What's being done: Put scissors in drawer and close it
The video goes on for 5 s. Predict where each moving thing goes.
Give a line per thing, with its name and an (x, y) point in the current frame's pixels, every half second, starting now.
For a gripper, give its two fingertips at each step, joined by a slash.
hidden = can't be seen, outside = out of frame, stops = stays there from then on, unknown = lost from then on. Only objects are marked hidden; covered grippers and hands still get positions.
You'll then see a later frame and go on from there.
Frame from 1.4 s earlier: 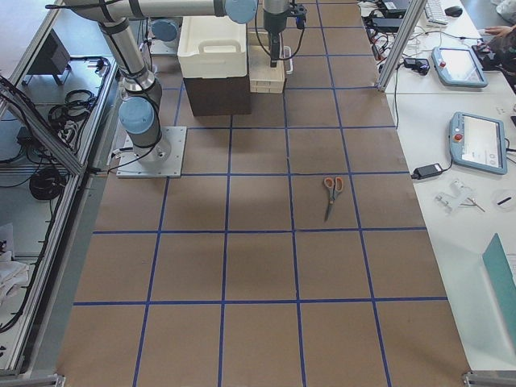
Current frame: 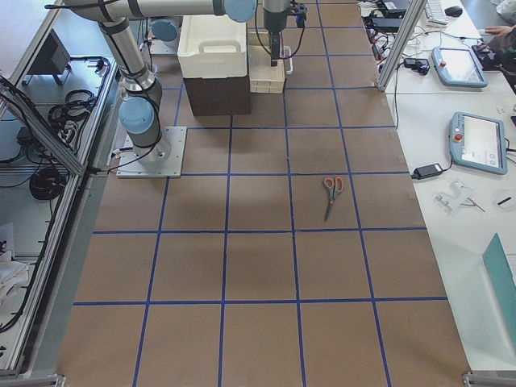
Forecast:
robot's right gripper: (272, 50)/(274, 66) (270, 49)/(272, 65) (270, 49)/(272, 65) (270, 50)/(273, 66) (276, 57)/(284, 73) (286, 83)/(300, 98) (297, 109)/(315, 123) (303, 144)/(324, 155) (310, 164)/(333, 171) (320, 184)/(344, 190) (320, 188)/(343, 195)

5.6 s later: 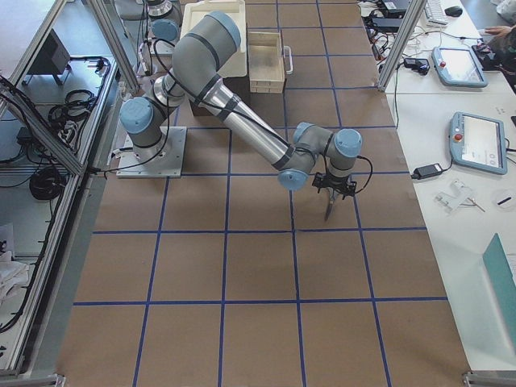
orange-handled scissors: (332, 194) (332, 194) (332, 194) (332, 193) (332, 192) (331, 179) (326, 147) (322, 115) (312, 86) (300, 66) (290, 53)
robot's right gripper: (320, 192)/(342, 198) (320, 194)/(340, 200) (321, 195)/(338, 200) (323, 196)/(336, 200) (326, 198)/(333, 200) (329, 188)/(336, 190) (327, 153)/(334, 154) (320, 120)/(327, 120) (307, 89)/(315, 90) (295, 68)/(302, 68) (286, 56)/(292, 57)

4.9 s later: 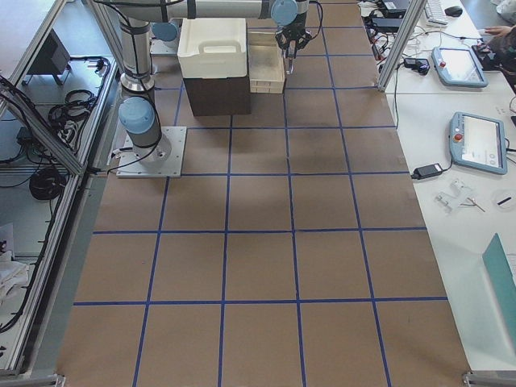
orange-handled scissors: (291, 53) (284, 51) (278, 51) (274, 53) (270, 55) (269, 58) (269, 61) stops
robot's right gripper: (287, 58)/(294, 58) (280, 55)/(286, 55) (274, 55)/(280, 55) (269, 55)/(275, 56) (266, 58)/(272, 59) (265, 59)/(271, 60) (262, 56)/(273, 58) (263, 44)/(282, 50) (272, 34)/(285, 46) (284, 36)/(291, 51) (290, 49)/(293, 65)

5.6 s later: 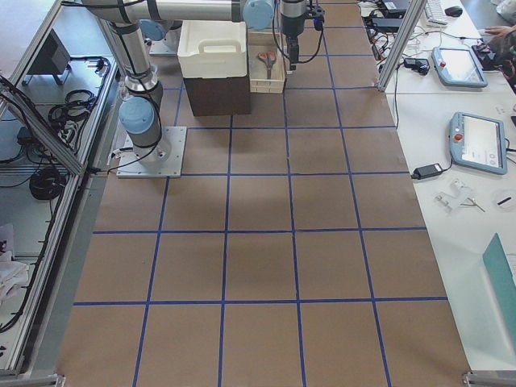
orange-handled scissors: (268, 62) (268, 62) (268, 62) (267, 62) (267, 62) (266, 62) (265, 62) (264, 61) (261, 61) (257, 61) (253, 60)
wooden drawer with white handle: (267, 62) (267, 62) (267, 62) (266, 62) (266, 62) (265, 62) (264, 62) (263, 62) (261, 62) (257, 62) (253, 61)
robot's left gripper: (284, 13)/(289, 24) (296, 31)/(300, 43) (302, 47)/(306, 60) (301, 60)/(304, 73) (296, 68)/(298, 81) (291, 68)/(293, 82) (290, 65)/(292, 79) (289, 62)/(291, 76) (286, 58)/(287, 72) (281, 55)/(283, 69) (277, 54)/(279, 69)

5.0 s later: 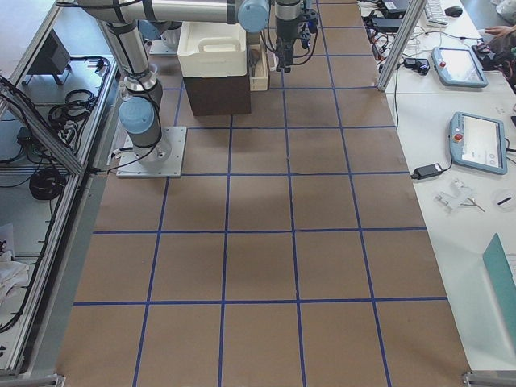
wooden drawer with white handle: (252, 61) (248, 62) (243, 62) (239, 62) stops
robot's left gripper: (276, 54)/(278, 69) (271, 53)/(273, 68) (268, 54)/(270, 69) (264, 54)/(266, 69) (260, 56)/(261, 71) (262, 54)/(264, 69) (276, 43)/(277, 57) (278, 14)/(277, 26) outside/(275, 2) outside outside

